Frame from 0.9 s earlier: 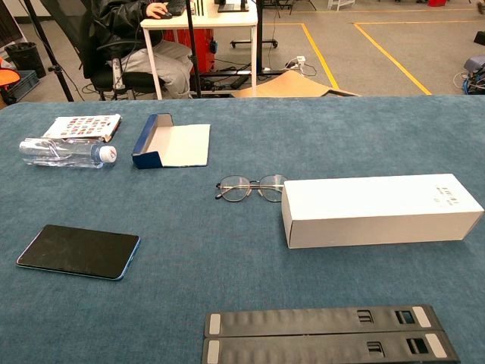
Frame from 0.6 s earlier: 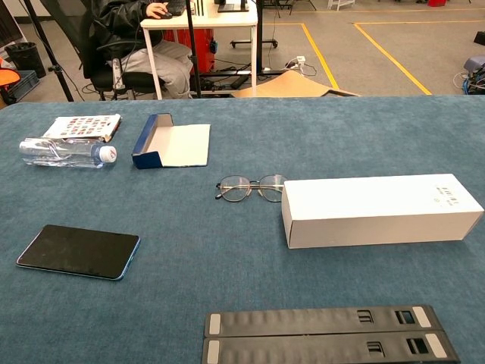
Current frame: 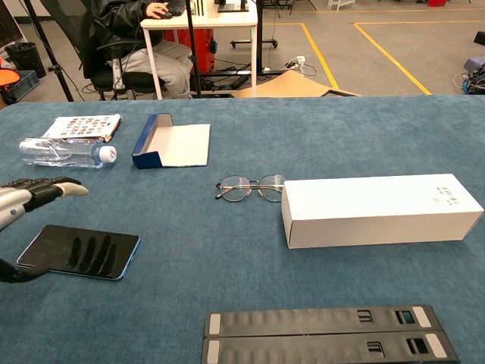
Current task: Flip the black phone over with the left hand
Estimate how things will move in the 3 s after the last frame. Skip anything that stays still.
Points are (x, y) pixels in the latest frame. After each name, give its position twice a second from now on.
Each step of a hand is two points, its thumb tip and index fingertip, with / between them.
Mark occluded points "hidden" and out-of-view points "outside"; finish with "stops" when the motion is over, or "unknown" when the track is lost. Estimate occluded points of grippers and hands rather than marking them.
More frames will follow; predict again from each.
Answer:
black and teal smartphone: (79, 252) (79, 252) (83, 247) (85, 243) (82, 249) (85, 247) (93, 236)
left robot hand: (48, 268)/(88, 192) (67, 280)/(103, 209) (77, 271)/(108, 214) (74, 262)/(108, 219) (71, 269)/(107, 227) (75, 257)/(111, 227) (86, 210)/(119, 198)

